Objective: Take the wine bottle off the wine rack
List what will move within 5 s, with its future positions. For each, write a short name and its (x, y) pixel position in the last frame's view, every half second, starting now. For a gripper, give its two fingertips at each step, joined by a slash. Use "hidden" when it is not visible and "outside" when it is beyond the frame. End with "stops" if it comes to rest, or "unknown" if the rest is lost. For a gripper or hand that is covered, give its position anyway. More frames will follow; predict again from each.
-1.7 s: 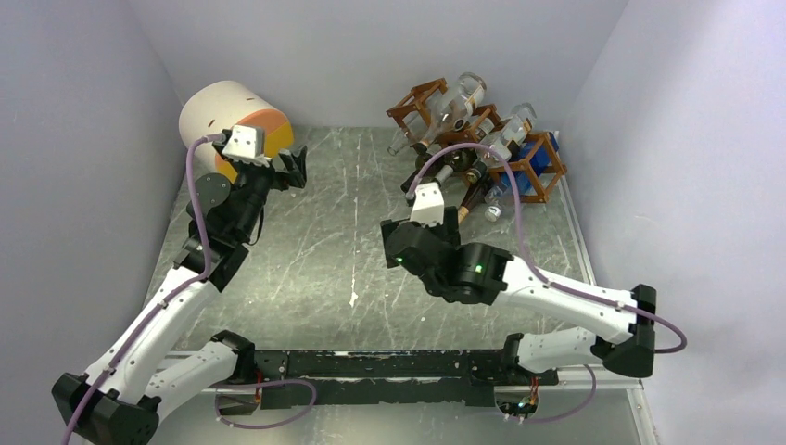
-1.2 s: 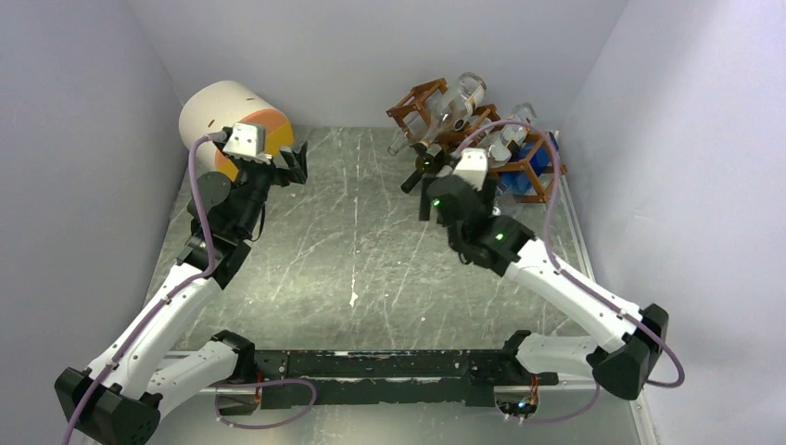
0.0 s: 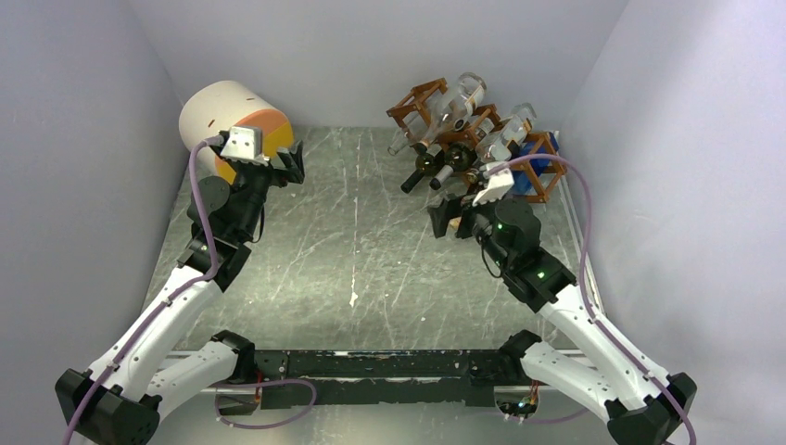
robot's left gripper: (257, 133)/(299, 140) (257, 133)/(299, 139) (258, 134)/(300, 140) (257, 134)/(299, 140) (261, 135)/(302, 141) (263, 136)/(304, 142) (263, 136)/(305, 142) (265, 136)/(306, 143) (267, 140)/(308, 146) (276, 148)/(316, 155) (284, 151)/(322, 161)
robot's right gripper: (430, 206)/(468, 198) (482, 191)/(524, 196) (489, 168)/(532, 172) (452, 170)/(491, 163) (503, 172)/(543, 178) (495, 171)/(533, 175) (477, 175)/(513, 172) (479, 174)/(516, 172) (467, 177)/(502, 174) (464, 171)/(498, 177) (468, 153)/(494, 171)

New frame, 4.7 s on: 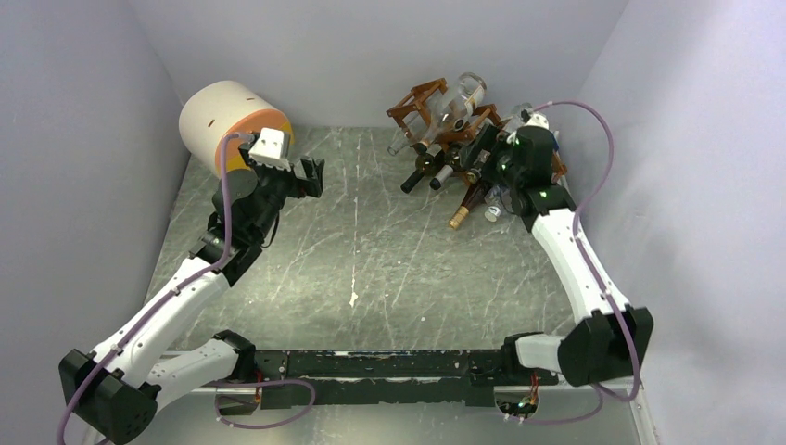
square clear bottle with gold label: (504, 143) (504, 143) (504, 142) (502, 139) (493, 138) (479, 134) (480, 135) (467, 142) (460, 146) (458, 147) (445, 147)
robot's left gripper: (284, 151)/(323, 160) (284, 151)/(323, 161) (284, 151)/(322, 161) (284, 151)/(322, 161) (285, 151)/(323, 161) (294, 152)/(331, 165) (296, 153)/(333, 166) (304, 154)/(339, 170) (341, 160)/(370, 176) (364, 152)/(390, 169) (368, 148)/(391, 176)
robot's right gripper: (462, 152)/(494, 165) (468, 155)/(491, 174) (470, 156)/(482, 168) (476, 165)/(483, 173) (476, 168)/(483, 175) (472, 168)/(480, 173) (472, 167)/(477, 174) (471, 168)/(476, 175) (465, 171)/(469, 178) (466, 176)/(469, 183) (458, 174)/(461, 181)

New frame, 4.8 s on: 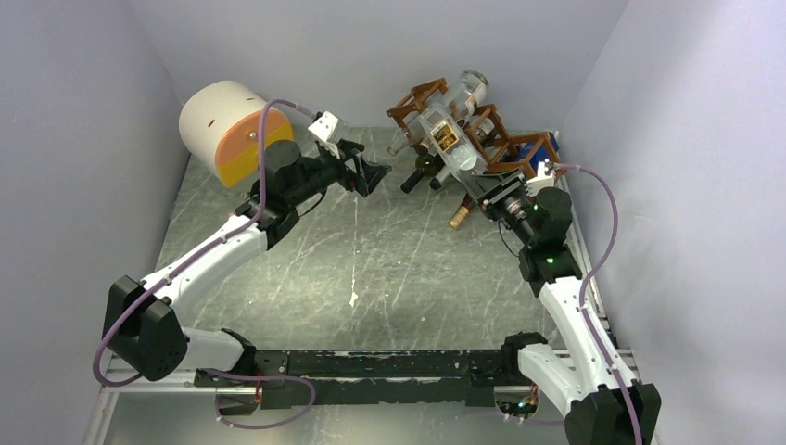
square clear bottle with gold label: (453, 145) (430, 162) (393, 211) (390, 237) (387, 244) (367, 225) (321, 182) (272, 172) (266, 178) (269, 184) (270, 187)
robot's left gripper: (366, 148)/(391, 168) (376, 157)/(393, 194) (399, 192)/(405, 231) (405, 224)/(405, 261) (401, 233)/(403, 262) (388, 225)/(395, 252) (319, 169)/(342, 183) (257, 159)/(283, 162) (258, 168)/(283, 169) (251, 152)/(287, 154) (234, 130)/(273, 132)
robot's right gripper: (463, 175)/(466, 182) (448, 180)/(451, 186) (416, 220)/(420, 225) (409, 251)/(415, 255) (410, 256)/(419, 259) (414, 205)/(442, 207) (445, 190)/(480, 196) (451, 193)/(489, 199) (453, 180)/(490, 188) (454, 156)/(489, 167) (435, 136)/(464, 153)

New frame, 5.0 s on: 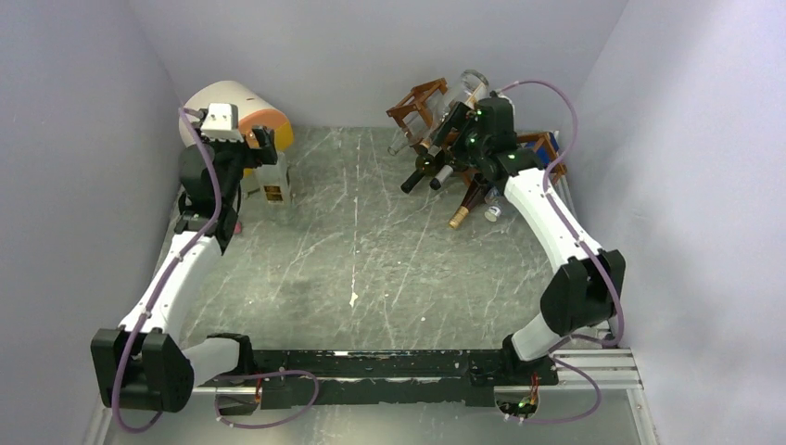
robot's left gripper: (232, 128)/(271, 131) (176, 122)/(212, 118) (200, 112)/(240, 118) (231, 113)/(272, 128) (245, 117)/(285, 136) (244, 119)/(285, 137) (247, 119)/(287, 138) (251, 119)/(290, 139) (256, 121)/(296, 142) (264, 121)/(303, 145) (271, 123)/(310, 148)
robot's right gripper: (431, 136)/(460, 153) (414, 132)/(438, 153) (415, 134)/(434, 156) (416, 135)/(426, 149) (416, 134)/(421, 144) (419, 132)/(424, 141) (420, 133)/(424, 141) (422, 132)/(424, 140) stops

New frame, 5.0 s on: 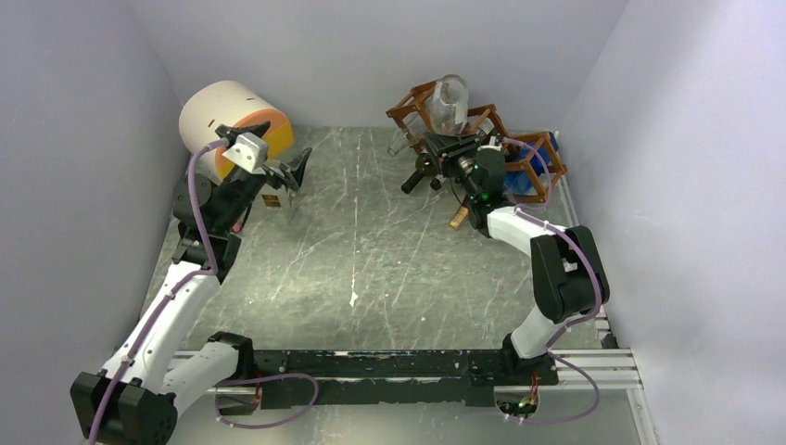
round clear glass bottle: (450, 111) (459, 106) (465, 106) (451, 117) stops
robot's left gripper: (271, 123)/(310, 148) (281, 126)/(318, 152) (290, 130)/(326, 157) (301, 135)/(336, 165) (313, 141)/(345, 172) (322, 146)/(352, 178) (320, 146)/(351, 178) (320, 147)/(350, 179) (320, 148)/(350, 179) (322, 149)/(351, 181) (326, 151)/(354, 183)
robot's right gripper: (427, 132)/(427, 141) (430, 129)/(430, 137) (437, 127)/(436, 135) (431, 142)/(432, 151) (437, 118)/(437, 118) (430, 102)/(436, 108) (435, 149)/(469, 148) (446, 162)/(477, 148) (435, 148)/(461, 125) (434, 142)/(457, 121) (431, 128)/(453, 109)

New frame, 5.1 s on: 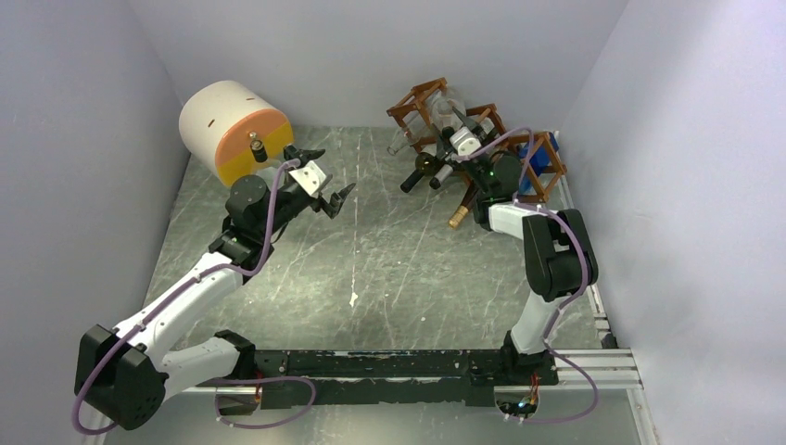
round clear glass bottle: (448, 113) (448, 113) (451, 109) (440, 103) (398, 124) (350, 165) (322, 195) (316, 197) stops
robot's left gripper: (326, 152)/(355, 183) (326, 152)/(354, 183) (326, 152)/(354, 183) (325, 152)/(354, 183) (287, 138)/(325, 163) (222, 133)/(271, 141) (218, 135)/(267, 141) (219, 135)/(267, 141) (221, 135)/(269, 141) (232, 135)/(279, 144) (265, 139)/(310, 156)
robot's right gripper: (433, 123)/(452, 107) (438, 117)/(449, 109) (447, 85)/(460, 79) (436, 60)/(450, 53) (383, 77)/(397, 71) (307, 125)/(319, 117) (298, 158)/(308, 151) (290, 163)/(300, 156) (283, 147)/(315, 123) (372, 171)/(411, 148) (479, 168)/(519, 180)

